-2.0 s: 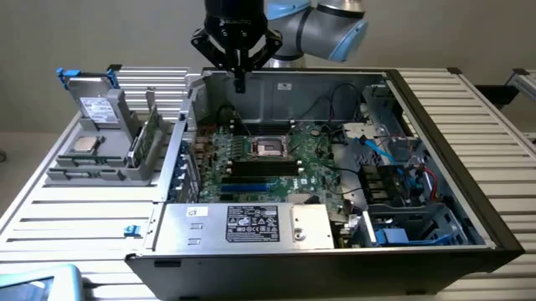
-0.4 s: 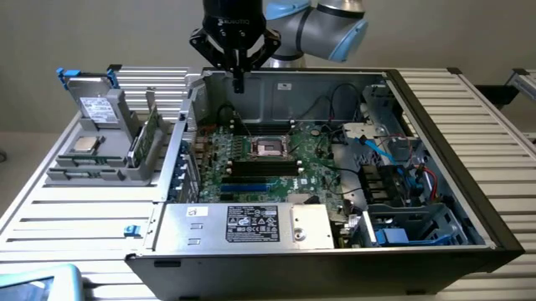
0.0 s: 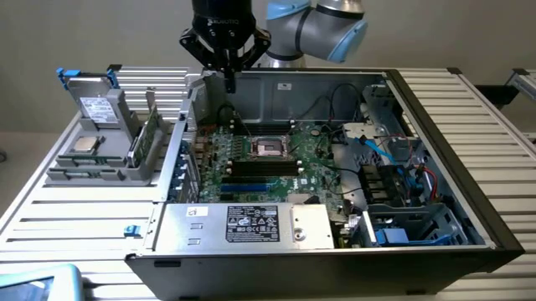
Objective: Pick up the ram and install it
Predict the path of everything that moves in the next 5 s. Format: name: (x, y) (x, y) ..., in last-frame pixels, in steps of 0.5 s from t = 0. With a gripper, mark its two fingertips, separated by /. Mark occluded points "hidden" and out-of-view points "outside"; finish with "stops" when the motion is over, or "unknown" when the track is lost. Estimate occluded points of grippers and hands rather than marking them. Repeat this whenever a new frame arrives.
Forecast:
gripper: (231, 89)/(230, 89) (217, 89)/(216, 89) (204, 89)/(204, 89) (191, 88)/(191, 88) (177, 88)/(177, 88) (163, 88)/(162, 88) (149, 88)/(148, 88) (135, 87)/(135, 87) (121, 87)/(121, 87) (107, 86)/(107, 86) (94, 85)/(94, 85)

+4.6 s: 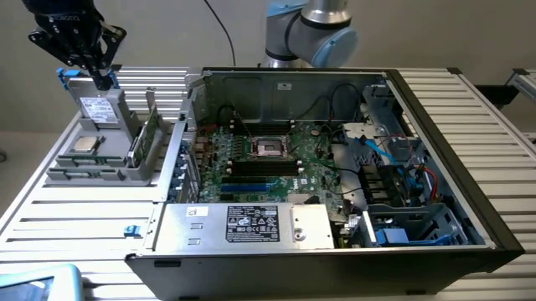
gripper: (105, 86)/(104, 86) (91, 85)/(91, 85) (78, 85)/(77, 85) (64, 85)/(63, 85) (51, 86)/(51, 86) (41, 86)/(41, 86) stops

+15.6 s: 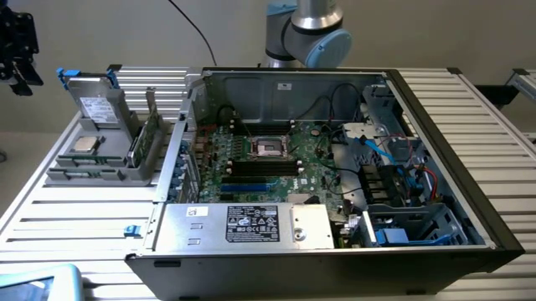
gripper: (34, 85)/(25, 93) (36, 82)/(21, 95) (38, 84)/(20, 99) (39, 87)/(21, 103) (42, 92)/(24, 108) (46, 96)/(29, 112) (50, 101)/(33, 117) (52, 104)/(36, 120) (55, 107)/(39, 123) (57, 113)/(41, 130) (66, 119)/(52, 135)

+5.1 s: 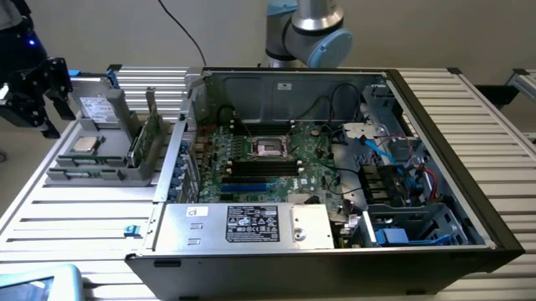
gripper: (67, 120)/(53, 136) (70, 123)/(56, 140) (73, 127)/(59, 144) (75, 131)/(61, 147) (77, 134)/(64, 151) (79, 137)/(66, 154) (82, 141)/(69, 157) (82, 141)/(69, 158) (84, 144)/(71, 161) (86, 147)/(74, 164) (88, 150)/(76, 167)

